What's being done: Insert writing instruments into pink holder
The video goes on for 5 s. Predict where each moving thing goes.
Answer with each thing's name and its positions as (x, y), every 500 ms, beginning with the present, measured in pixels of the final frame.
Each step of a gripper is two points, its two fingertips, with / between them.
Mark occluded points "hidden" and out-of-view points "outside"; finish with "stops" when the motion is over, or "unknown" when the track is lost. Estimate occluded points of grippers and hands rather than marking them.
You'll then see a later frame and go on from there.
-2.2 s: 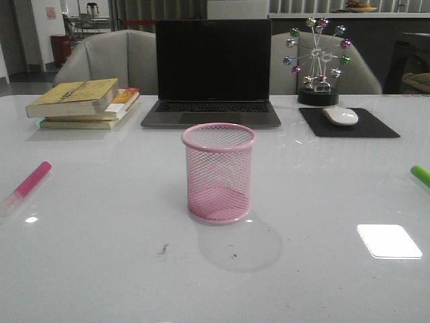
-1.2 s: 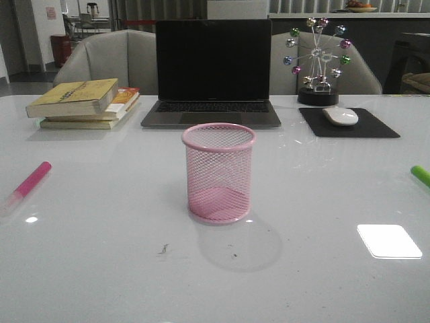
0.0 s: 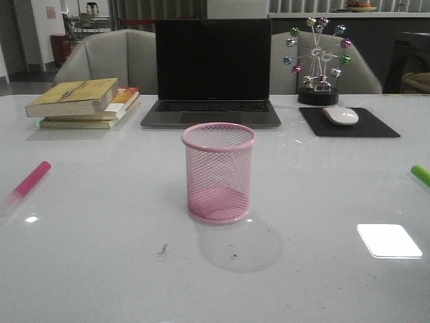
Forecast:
green highlighter pen: (423, 177) (423, 177) (423, 177) (424, 177) (419, 164) (361, 92) (234, 64) (226, 107) (217, 151) (216, 159) (216, 159)
robot's right gripper: outside outside (426, 183)/outside (415, 186)/outside (419, 170)/outside (333, 51)/(354, 52) (202, 5)/(225, 6) (193, 94)/(213, 92) (187, 74)/(223, 71) outside outside

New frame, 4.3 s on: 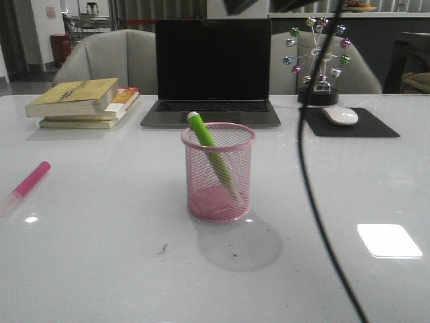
pink highlighter pen: (25, 188) (25, 188) (25, 188) (25, 188) (25, 188) (25, 188) (25, 188) (22, 184) (15, 166) (33, 50) (151, 34)
robot's left gripper: outside outside outside outside outside/(12, 136) (7, 153)/(49, 152) (18, 173)/(56, 174) (28, 178)/(45, 178) (32, 159)/(45, 159) (53, 13)/(67, 11) outside
robot's right gripper: (237, 6)/(277, 6) outside outside stops

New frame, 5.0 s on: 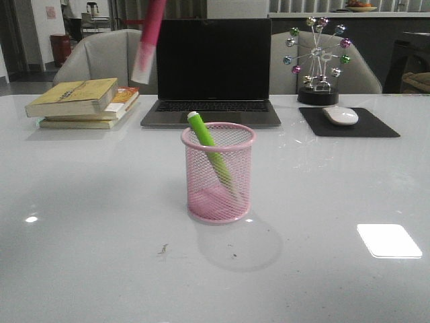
pink highlighter pen: (150, 34) (211, 61) (224, 101) (227, 145) (227, 162) stops
robot's left gripper: outside (240, 29)/(259, 31) (267, 58)/(285, 62) (258, 94)/(276, 99) (247, 70)/(280, 79) outside outside (117, 18)/(147, 21) outside outside outside

